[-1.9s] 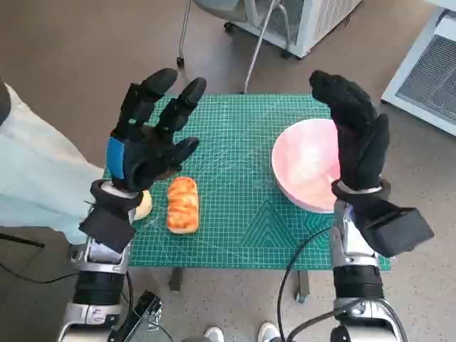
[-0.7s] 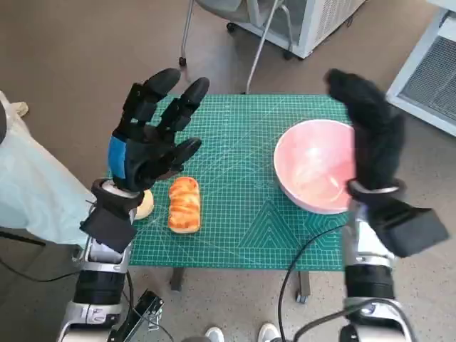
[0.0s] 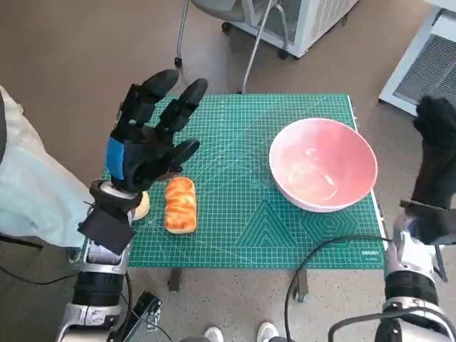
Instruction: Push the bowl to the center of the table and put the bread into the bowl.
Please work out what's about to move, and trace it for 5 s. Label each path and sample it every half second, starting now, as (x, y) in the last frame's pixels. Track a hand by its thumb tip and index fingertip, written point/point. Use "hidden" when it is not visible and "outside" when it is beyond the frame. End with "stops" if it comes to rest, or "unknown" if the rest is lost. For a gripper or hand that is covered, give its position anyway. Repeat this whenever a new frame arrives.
pink bowl: (325, 165) (325, 165) (318, 165) (288, 165) (276, 166) (265, 166) (254, 167) stops
hand on the left: (197, 143)/(205, 81) (196, 145)/(202, 84) (192, 150)/(199, 90) (184, 158)/(190, 98) (176, 164)/(180, 104) (167, 169)/(170, 111) (159, 175)/(160, 118) (153, 196)/(173, 154) (148, 217)/(186, 189) (147, 217)/(192, 195) (149, 214)/(196, 196)
hand on the right: (455, 123)/(425, 100) (451, 146)/(403, 128) (427, 147)/(388, 134) (394, 139)/(358, 128) (384, 124)/(348, 114) (373, 109)/(338, 100) (363, 94)/(328, 85) (369, 101)/(322, 82) (375, 109)/(315, 78) (377, 112)/(315, 79) (380, 114)/(317, 82)

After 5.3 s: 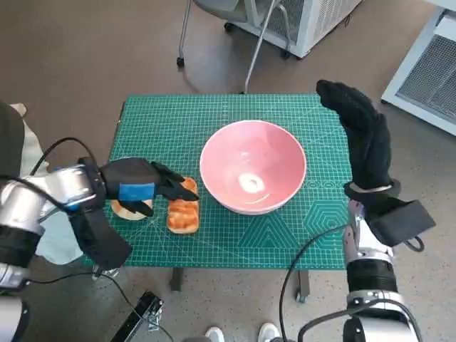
oblong bread loaf: (182, 205) (186, 203) (193, 202) (187, 204) (173, 200) (175, 185) (203, 162) (241, 152) (258, 159) (262, 175) (260, 174)
hand on the left: (152, 214)/(197, 198) (165, 221)/(208, 209) (179, 223)/(217, 214) (175, 225)/(205, 220) (157, 221)/(189, 214) (154, 206)/(189, 198) (181, 185)/(218, 175) (226, 177)/(263, 161) (243, 172)/(282, 146) (237, 158)/(281, 114) (201, 152)/(243, 103)
hand on the right: (383, 115)/(319, 83) (380, 120)/(319, 89) (382, 124)/(321, 94) (387, 125)/(326, 95) (385, 126)/(325, 95) (381, 126)/(321, 96) (380, 127)/(320, 97) (383, 129)/(322, 99) (389, 132)/(328, 101) (395, 135)/(333, 102) (389, 134)/(327, 102)

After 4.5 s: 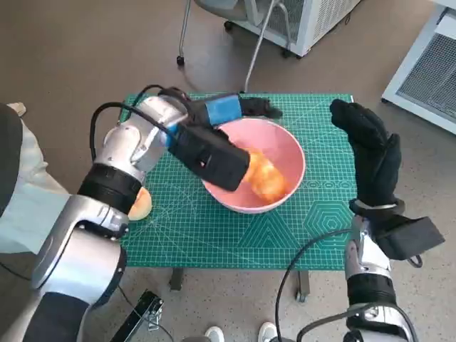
round bread bun: (132, 202) (132, 202) (132, 202) (132, 202) (132, 202) (132, 202) (134, 204) (136, 206) (137, 177) (162, 123) (219, 116)
hand on the left: (237, 158)/(281, 114) (201, 152)/(243, 103) (166, 145)/(204, 91) (125, 177)/(155, 121) (113, 197)/(138, 144) (119, 208)/(142, 162) (121, 210)/(147, 174) (123, 213)/(152, 186) (126, 188)/(154, 164) (153, 141)/(177, 109) (210, 134)/(236, 105)
hand on the right: (395, 135)/(333, 102) (389, 134)/(327, 102) (383, 133)/(321, 103) (381, 129)/(318, 99) (378, 126)/(314, 97) (375, 124)/(311, 96) (379, 126)/(313, 97) (382, 128)/(316, 97) stops

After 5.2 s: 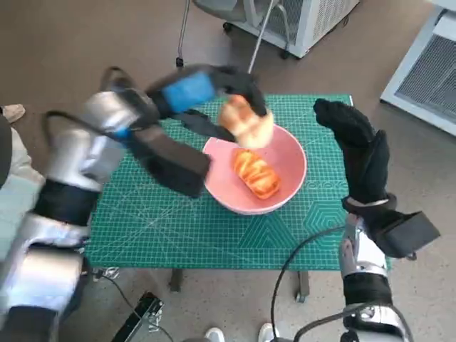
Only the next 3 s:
round bread bun: (246, 122) (244, 142) (242, 163) (239, 183) stops
hand on the left: (236, 139)/(264, 114) (235, 146)/(263, 114) (234, 153)/(262, 114) (233, 160)/(261, 114) (212, 143)/(230, 89) (192, 131)/(203, 77) (193, 134)/(204, 85)
hand on the right: (382, 131)/(317, 101) (388, 131)/(322, 99) (395, 131)/(326, 96) (401, 131)/(331, 93) (402, 123)/(328, 84) (397, 114)/(323, 73) (393, 109)/(319, 69)

